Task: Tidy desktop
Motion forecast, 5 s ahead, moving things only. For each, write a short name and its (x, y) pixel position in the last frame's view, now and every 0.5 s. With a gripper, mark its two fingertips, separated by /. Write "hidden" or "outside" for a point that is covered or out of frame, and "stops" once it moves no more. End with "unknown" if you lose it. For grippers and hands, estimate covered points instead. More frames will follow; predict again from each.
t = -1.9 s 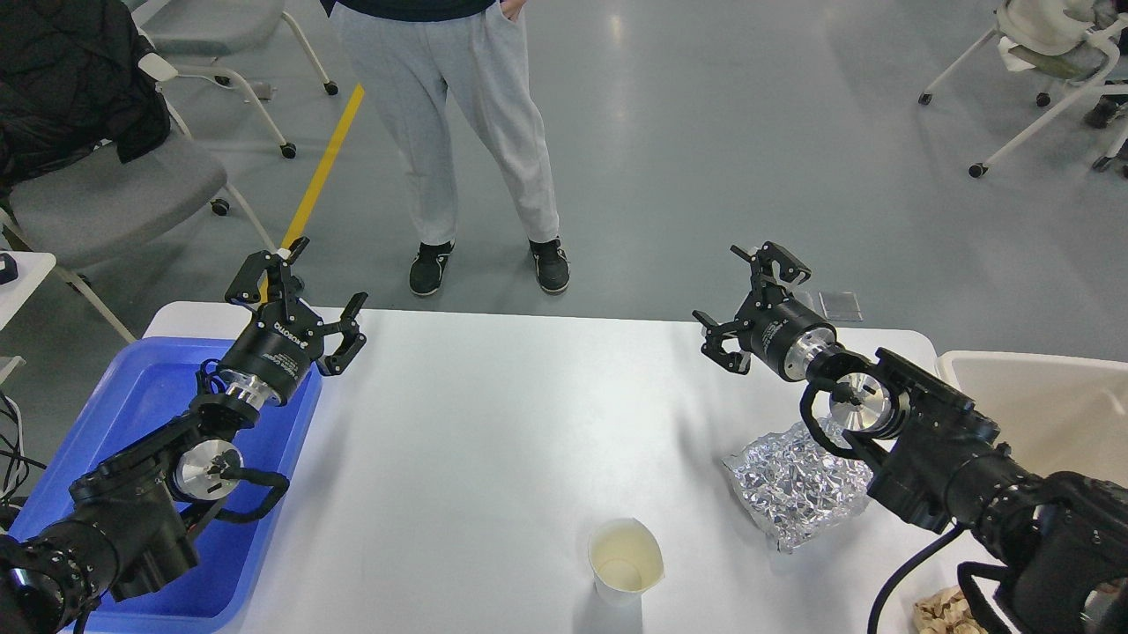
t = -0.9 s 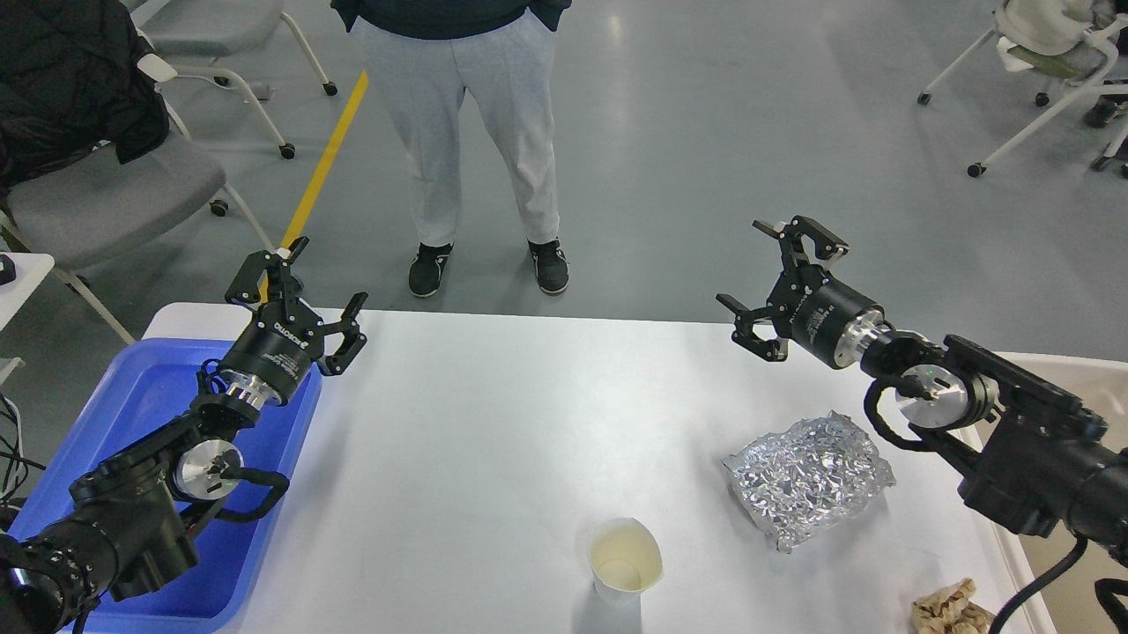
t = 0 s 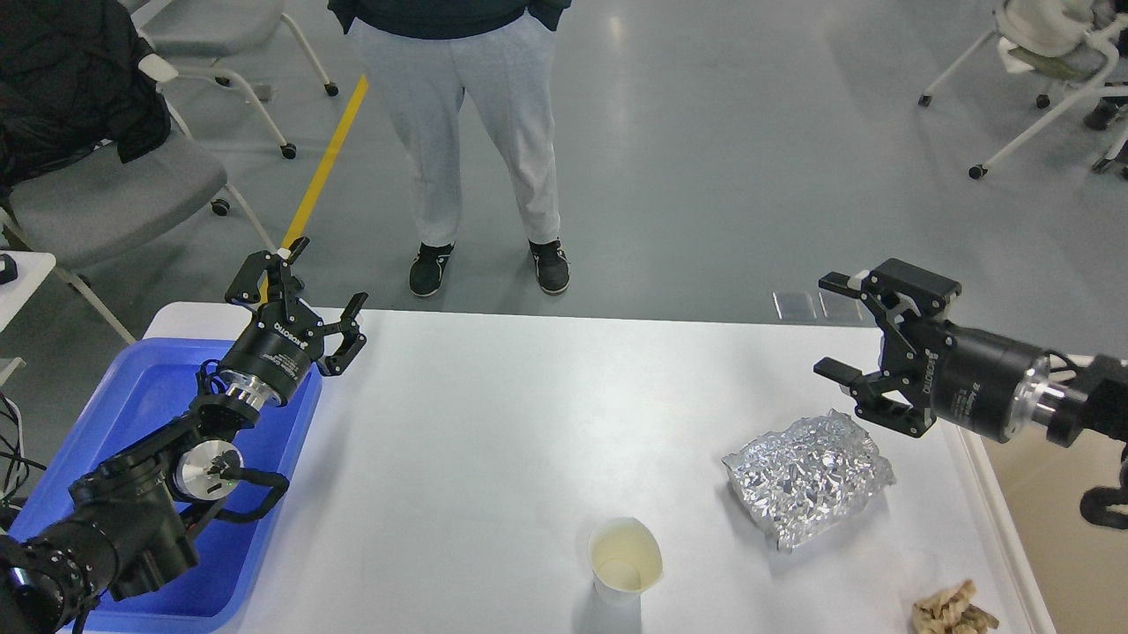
robot's right gripper: (828, 267)/(820, 344) (745, 282)/(777, 344) (625, 317)/(698, 335) (614, 375)/(693, 368) (633, 444)/(707, 427) (670, 484)/(742, 471) (660, 497)/(732, 485) (588, 507)/(663, 500) (585, 531)/(659, 528) (592, 532)/(663, 533) (608, 536)/(676, 540)

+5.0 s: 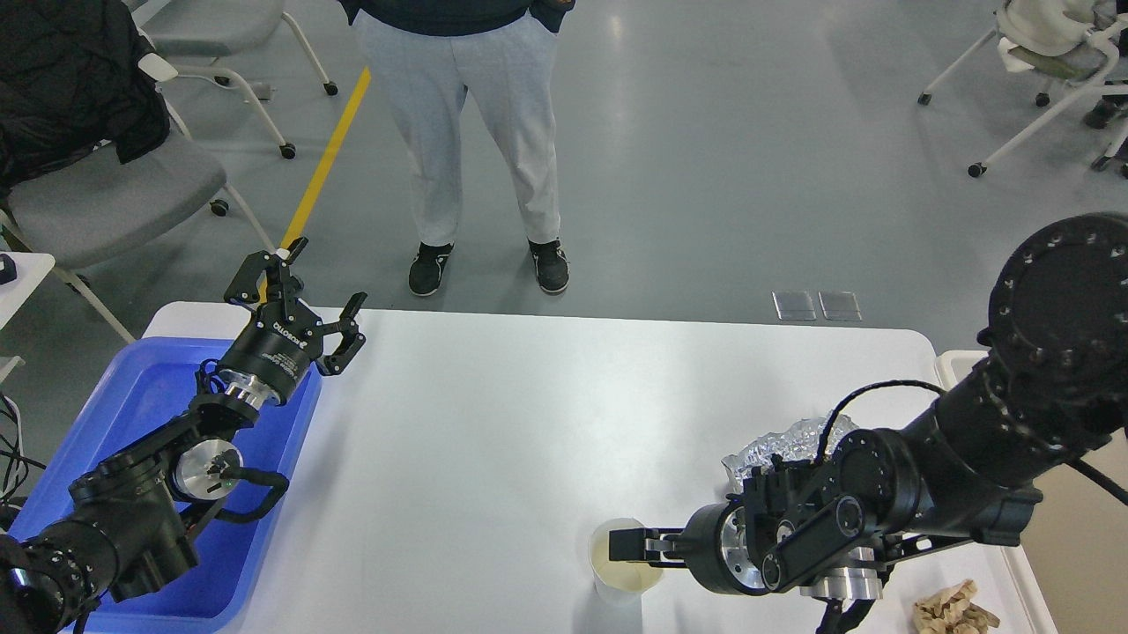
white paper cup: (626, 562) (626, 562) (626, 560) (627, 557) (608, 527) (624, 413) (840, 291) (1068, 277) (1111, 347) (1109, 411) (1087, 434)
robot's right gripper: (609, 536)/(677, 540) (623, 533)/(679, 537) (641, 535)/(652, 536) (645, 550)/(645, 550) (620, 528)/(620, 528) (643, 401)/(643, 401) (841, 260)/(841, 260) (1100, 285)/(1100, 285) outside outside (1121, 448)/(1073, 481)

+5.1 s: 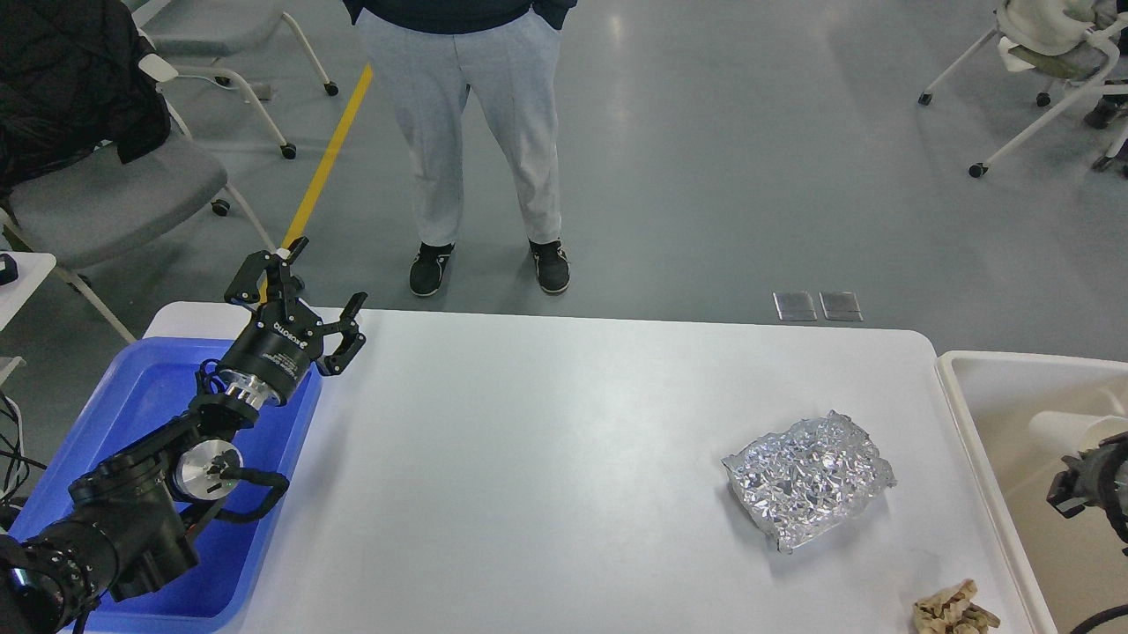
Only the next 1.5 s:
robot's right gripper: (1126, 445)/(1063, 486) outside/(1073, 483) (1076, 288)/(1010, 337) (882, 158)/(825, 218)

